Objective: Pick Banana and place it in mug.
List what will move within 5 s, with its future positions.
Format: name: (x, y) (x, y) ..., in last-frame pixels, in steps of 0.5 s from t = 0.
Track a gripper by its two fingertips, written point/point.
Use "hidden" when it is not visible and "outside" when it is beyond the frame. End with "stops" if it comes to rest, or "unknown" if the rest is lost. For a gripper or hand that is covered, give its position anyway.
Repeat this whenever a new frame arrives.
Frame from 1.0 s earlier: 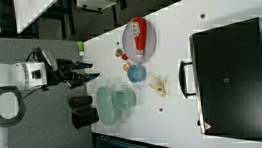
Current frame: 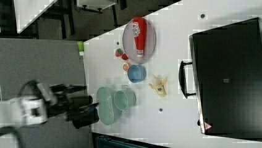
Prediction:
peeled toy banana: (159, 86) (159, 86) (159, 86) (159, 86) (159, 86) (149, 86) (134, 85) (119, 84) (107, 88) (95, 96) (104, 96)
robot gripper: (87, 87)/(99, 104) (119, 89)/(131, 100) (143, 89)/(154, 95) (154, 87)/(163, 90) (161, 87)/(166, 88) (152, 86)/(155, 87) (137, 85)/(141, 85) (122, 83)/(126, 84) (110, 88)/(113, 88) (98, 95)/(101, 96) (107, 96)/(110, 97)

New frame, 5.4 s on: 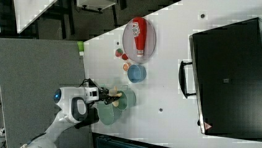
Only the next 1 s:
peeled toy banana: (115, 96) (120, 98) (124, 99)
robot gripper: (117, 97)/(120, 98) (110, 92)/(116, 99) (106, 89)/(114, 100)

